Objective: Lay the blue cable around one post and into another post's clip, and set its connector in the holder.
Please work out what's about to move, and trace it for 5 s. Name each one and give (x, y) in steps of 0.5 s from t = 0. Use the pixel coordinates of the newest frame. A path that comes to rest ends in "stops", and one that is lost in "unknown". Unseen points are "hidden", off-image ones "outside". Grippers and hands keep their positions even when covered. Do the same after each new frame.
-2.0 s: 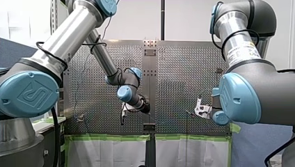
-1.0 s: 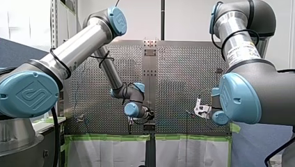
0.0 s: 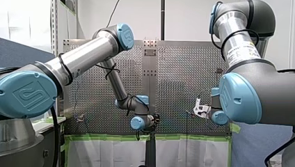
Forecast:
robot's left gripper: (159, 118) (161, 114) (161, 118) (161, 125) (162, 122) (160, 121) (161, 121) (162, 121) (163, 122) (164, 122) (172, 120)
robot's right gripper: (207, 109) (207, 109) (207, 109) (207, 109) (206, 109) (207, 109) (207, 109) (207, 109) (207, 109) (211, 111) (216, 114)

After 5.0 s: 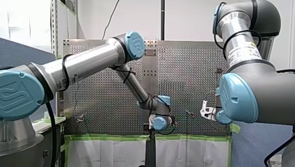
robot's left gripper: (172, 120) (175, 119) (175, 119) (179, 117) (180, 114) (180, 114) (179, 118) (172, 118) (171, 120) (179, 122) (180, 114)

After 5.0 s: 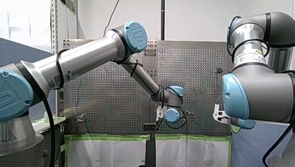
robot's left gripper: (180, 114) (180, 114) (180, 114) (178, 117) (177, 116) (176, 115) (176, 114) (175, 112) (175, 116) (174, 114) (174, 113)
robot's right gripper: (220, 116) (224, 109) (224, 108) (223, 106) (223, 105) (221, 105) (221, 104) (221, 102) (221, 102) (222, 101) (222, 105)

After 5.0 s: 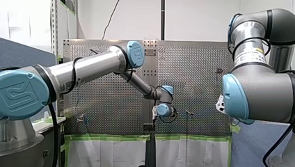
blue cable: (137, 87) (137, 88) (137, 88) (137, 90) (136, 91) (136, 93) stops
robot's left gripper: (174, 113) (174, 112) (173, 113) (172, 108) (175, 105) (181, 111) (182, 111) (180, 112) (179, 112) (179, 113) (176, 111)
robot's right gripper: (222, 105) (223, 101) (222, 101) (221, 102) (218, 102) (217, 103) (216, 103) stops

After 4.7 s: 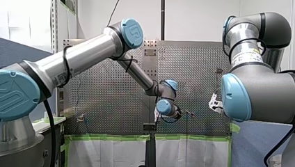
robot's left gripper: (179, 115) (174, 107) (168, 98) (164, 91) (158, 86) (152, 83) (148, 77) (143, 71) (138, 72) (132, 82) (124, 91)

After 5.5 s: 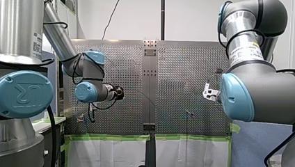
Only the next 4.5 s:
blue cable: (136, 90) (138, 88) (139, 86) (141, 82) (141, 83) (141, 84) stops
robot's right gripper: (211, 93) (204, 87) (209, 82) (216, 71) (218, 72) (221, 71) stops

